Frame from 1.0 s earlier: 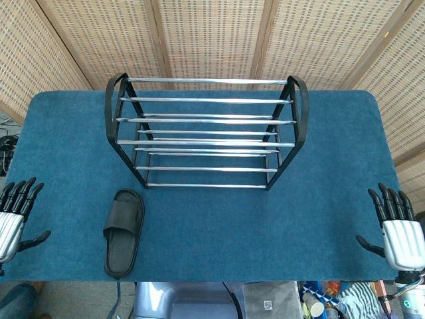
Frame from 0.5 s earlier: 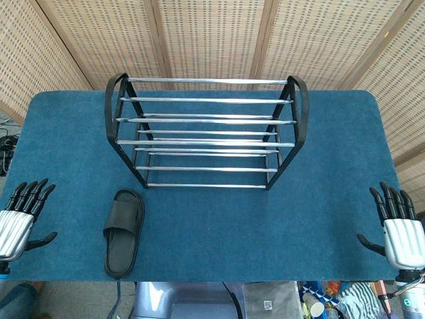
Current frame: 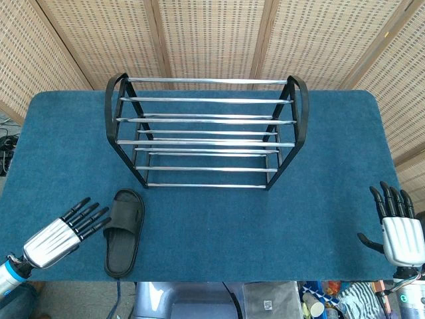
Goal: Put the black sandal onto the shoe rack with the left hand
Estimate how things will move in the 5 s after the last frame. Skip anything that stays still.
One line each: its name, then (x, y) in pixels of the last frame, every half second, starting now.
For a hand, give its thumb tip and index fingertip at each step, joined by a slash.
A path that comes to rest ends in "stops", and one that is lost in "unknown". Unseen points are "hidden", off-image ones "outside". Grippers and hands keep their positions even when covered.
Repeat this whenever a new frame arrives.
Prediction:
black sandal: (124, 233) (124, 233) (124, 232) (122, 231) (122, 230) (131, 228) (151, 226) (169, 213) (178, 194) (179, 174) (178, 166)
left robot hand: (78, 247)/(110, 219) (113, 247)/(124, 224) (123, 251)/(142, 234) (127, 253)/(148, 239) (125, 253)/(143, 240) (131, 255)/(149, 245) (150, 258)/(165, 249) (168, 245)/(182, 237) (179, 225)/(192, 218) (182, 205)/(195, 199) (182, 196)/(195, 190)
right robot hand: (359, 234)/(371, 187) (358, 233)/(369, 187) (361, 233)/(373, 186) (362, 232)/(376, 186) (363, 232)/(377, 186) (363, 233)/(377, 187) (363, 234)/(377, 187) (364, 234)/(377, 187) (364, 233)/(378, 187) (369, 231)/(384, 185) (369, 231)/(384, 185)

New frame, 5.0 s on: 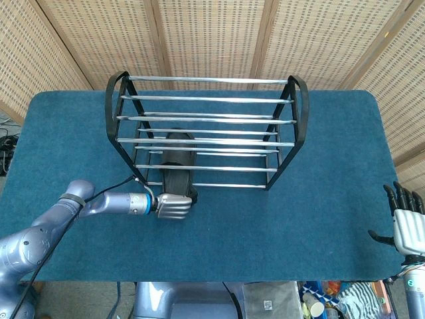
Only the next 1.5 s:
left robot hand: (182, 196)/(195, 190) (181, 195)/(194, 189) (184, 199)/(208, 196) (174, 221)/(199, 215)

